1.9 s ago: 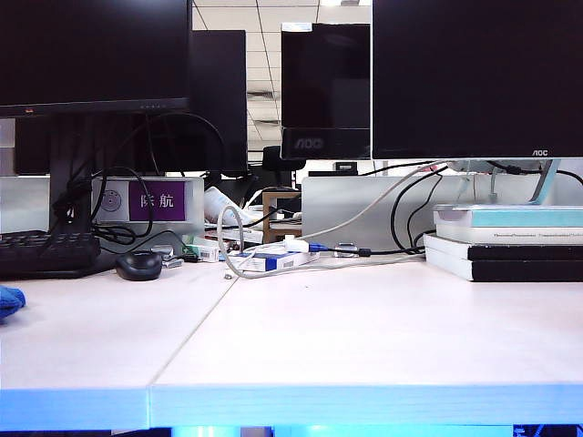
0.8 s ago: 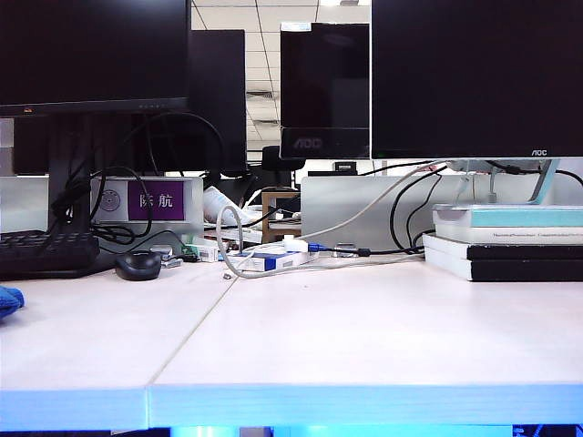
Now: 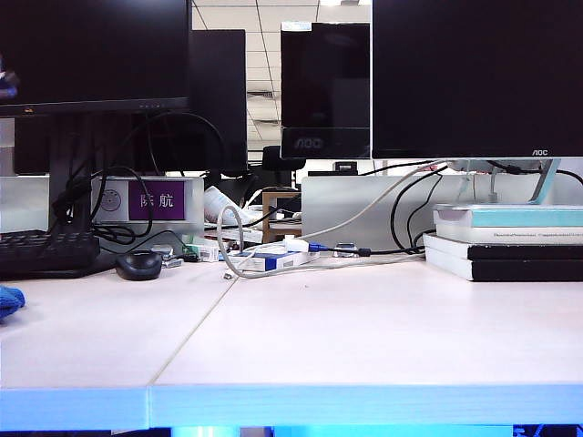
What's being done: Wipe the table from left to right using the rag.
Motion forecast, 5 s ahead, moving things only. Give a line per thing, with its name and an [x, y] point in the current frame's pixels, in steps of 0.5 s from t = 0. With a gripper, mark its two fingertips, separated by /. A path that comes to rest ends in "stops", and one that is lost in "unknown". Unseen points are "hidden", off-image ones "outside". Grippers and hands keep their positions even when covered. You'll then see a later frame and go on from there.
blue rag: [7, 301] [7, 301] [7, 304] [25, 304] [57, 309] [81, 315] [102, 322] [137, 326] [231, 321] [283, 319] [345, 317]
robot's left gripper: outside outside outside outside [81, 329]/[85, 329] [93, 332]/[97, 331] [127, 340]/[131, 340] [178, 347]/[182, 346] [271, 341]/[275, 340] [321, 338]/[326, 337] [383, 336]/[388, 335]

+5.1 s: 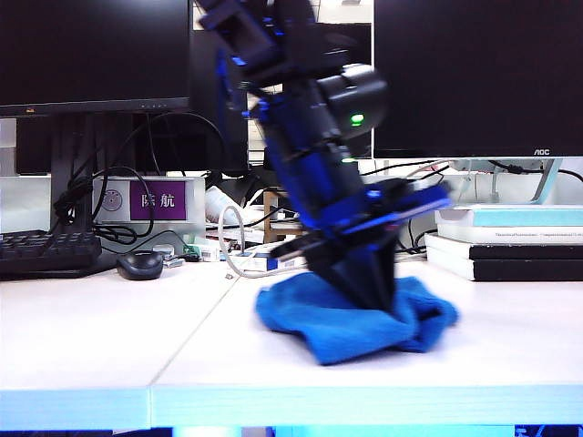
blue rag: [356, 317] [418, 320] [457, 323] [484, 325] [526, 323] [545, 322] [554, 321] [560, 324] [563, 324] stops
robot's left gripper: [394, 336]/[400, 336] [463, 342]/[468, 341] [500, 347]/[506, 347] [533, 348]/[540, 347] outside outside outside outside outside outside outside

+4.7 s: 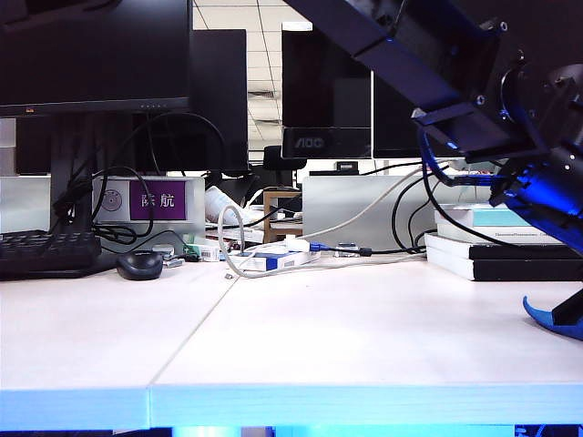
blue rag: [568, 324] [565, 320] [563, 317] [564, 315] [566, 314] [566, 312] [566, 289] [562, 284] [556, 312] stops

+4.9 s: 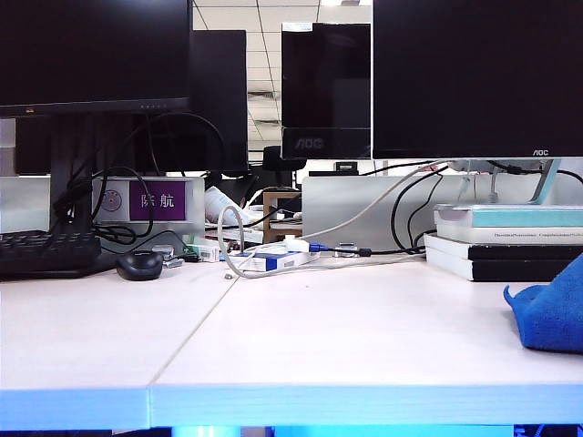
robot's left gripper: outside outside outside outside outside outside [85, 101]/[87, 99] outside outside outside outside

